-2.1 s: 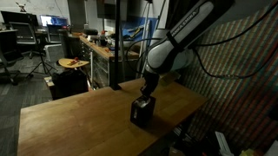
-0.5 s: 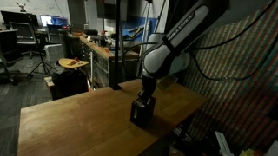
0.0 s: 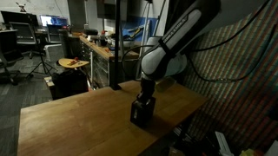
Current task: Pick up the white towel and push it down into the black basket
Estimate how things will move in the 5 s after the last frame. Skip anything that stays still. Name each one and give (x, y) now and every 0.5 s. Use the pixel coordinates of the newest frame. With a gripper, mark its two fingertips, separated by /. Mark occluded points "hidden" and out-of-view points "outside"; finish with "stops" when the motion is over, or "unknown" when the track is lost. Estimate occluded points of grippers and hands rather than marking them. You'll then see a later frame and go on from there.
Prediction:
gripper: (144, 106)/(143, 107) (141, 108)/(140, 109) (141, 110)/(140, 110) (141, 109)/(140, 110) (143, 106)/(143, 106) (145, 102)/(144, 102) (142, 97)/(141, 98) (139, 96)/(138, 97) (138, 99)/(137, 99) (138, 102)/(137, 102) (139, 103)/(138, 103)

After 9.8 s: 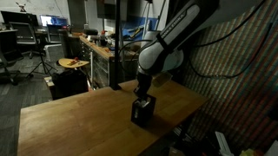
gripper: (140, 100)/(140, 101) (138, 98)/(137, 98) (138, 98)/(137, 98) (138, 98)/(137, 99) (137, 101)/(136, 102) (136, 100)/(135, 101) (136, 99)/(135, 99) (138, 102)/(137, 103) (138, 106)/(137, 106) stops

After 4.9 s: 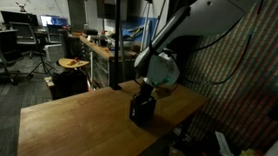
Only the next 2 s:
gripper: (136, 107)/(135, 108) (139, 104)/(138, 105) (140, 96)/(140, 97) (145, 88)/(144, 88) (147, 79)/(145, 79)

